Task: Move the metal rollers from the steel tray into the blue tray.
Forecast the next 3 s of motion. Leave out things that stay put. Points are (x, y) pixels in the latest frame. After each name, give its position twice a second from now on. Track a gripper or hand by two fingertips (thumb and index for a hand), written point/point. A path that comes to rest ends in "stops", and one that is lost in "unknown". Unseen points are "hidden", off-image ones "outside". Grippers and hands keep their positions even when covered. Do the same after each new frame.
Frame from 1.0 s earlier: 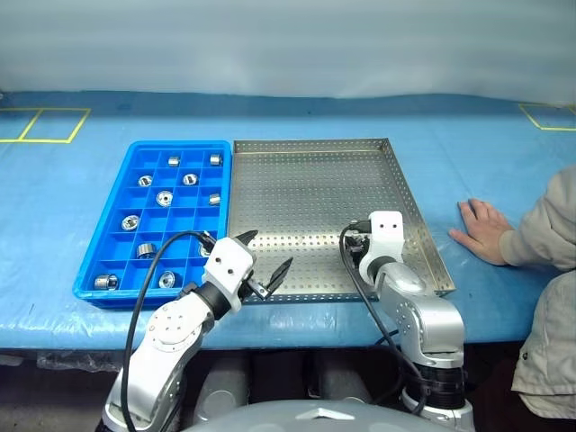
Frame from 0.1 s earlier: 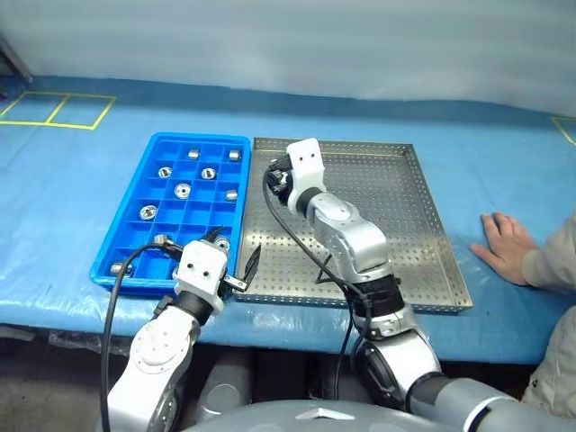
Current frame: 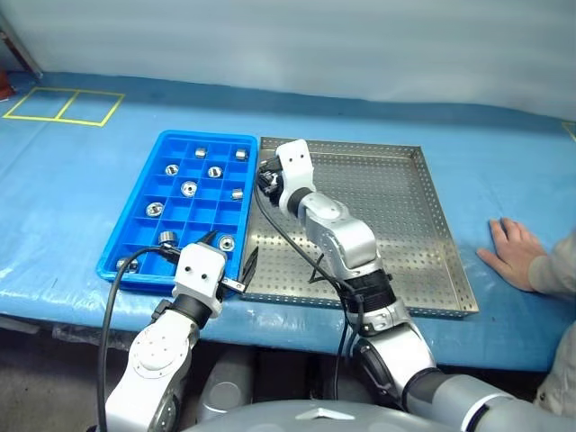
metal roller: (267, 181) (254, 192) (249, 198) (253, 198) (257, 200) (252, 202) hidden
left gripper: (216, 230)/(257, 247) (211, 233)/(253, 249) (207, 238)/(250, 253) (211, 234)/(255, 250) (214, 231)/(257, 248) (216, 220)/(258, 238) (213, 203)/(253, 218)
right gripper: (260, 185)/(275, 177) (248, 196)/(262, 187) (243, 203)/(257, 193) (246, 203)/(261, 193) (245, 201)/(267, 192) (254, 193)/(282, 182) (292, 208)/(324, 197)
human hand: (477, 251)/(492, 220) (494, 266)/(514, 235) (521, 291)/(544, 260) (543, 310)/(569, 281) (544, 312)/(571, 283) (535, 302)/(560, 273) (480, 258)/(498, 228)

